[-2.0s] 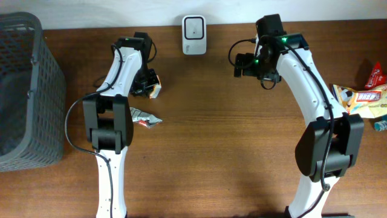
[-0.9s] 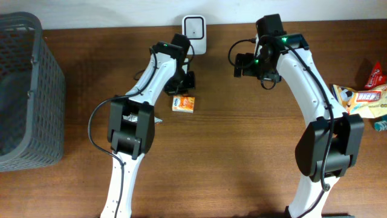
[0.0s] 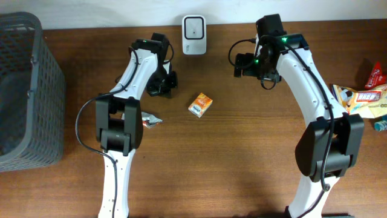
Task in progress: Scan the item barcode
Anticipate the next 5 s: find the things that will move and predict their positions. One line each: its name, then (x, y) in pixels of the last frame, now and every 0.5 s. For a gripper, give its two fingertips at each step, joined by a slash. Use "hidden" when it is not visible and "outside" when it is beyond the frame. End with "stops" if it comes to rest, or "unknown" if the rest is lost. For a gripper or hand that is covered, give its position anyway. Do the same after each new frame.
small orange tissue pack: (200, 105) (213, 106) (213, 106) (213, 106) (201, 91) (196, 65) (192, 28) hidden hidden (345, 79) (345, 78)
robot's left gripper: (172, 96)/(172, 96) (195, 113)/(195, 113) (136, 93)/(161, 84) stops
robot's right gripper: (236, 72)/(262, 76) (236, 72)/(262, 76) (225, 78)/(249, 79) (212, 104)/(222, 99) (202, 94)/(202, 94) (207, 64)/(207, 64) (200, 31)/(200, 30) (206, 21)/(206, 21) (353, 57)/(354, 57) (346, 69)/(369, 87) (209, 82)/(231, 81)

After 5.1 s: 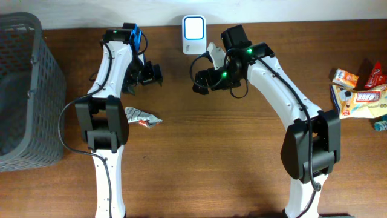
silver, red and black snack packet: (140, 117) (140, 117) (140, 117) (139, 118) (145, 114) (172, 97) (179, 95) (189, 84) (191, 83) (190, 74) (236, 58)
robot's left gripper: (136, 93)/(161, 84) (121, 93)/(149, 82) (60, 133)/(85, 109) (78, 119)/(105, 99) (80, 122)/(106, 102) (85, 120)/(110, 99) (89, 115)/(115, 95) (102, 112)/(128, 95) stops
robot's right gripper: (195, 89)/(216, 84) (194, 85)/(216, 80) (192, 82)/(213, 76) (145, 116)/(154, 105) (143, 123)/(146, 116) (183, 88)/(184, 88) (173, 93)/(183, 86) (182, 90)/(184, 89) (189, 78)/(194, 76) (193, 83)/(193, 83) (192, 27)/(193, 27)

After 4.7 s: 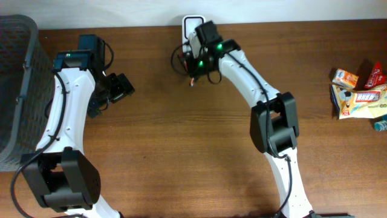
silver, red and black snack packet: (190, 69) (259, 53) (344, 60) (366, 84) stops
robot's right gripper: (190, 69)/(190, 69) (194, 33)/(194, 33) (356, 57)/(356, 57) (354, 70)/(372, 88) (282, 136)/(309, 145) (264, 129)/(289, 128) (256, 144)/(284, 126) (266, 135)/(296, 127) (278, 130)/(310, 130) stops

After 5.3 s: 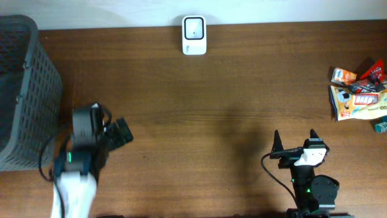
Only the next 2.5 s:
robot's left gripper: (94, 141)/(123, 127) (87, 146)/(120, 141) (95, 138)/(128, 137) (91, 140)/(124, 136) stops

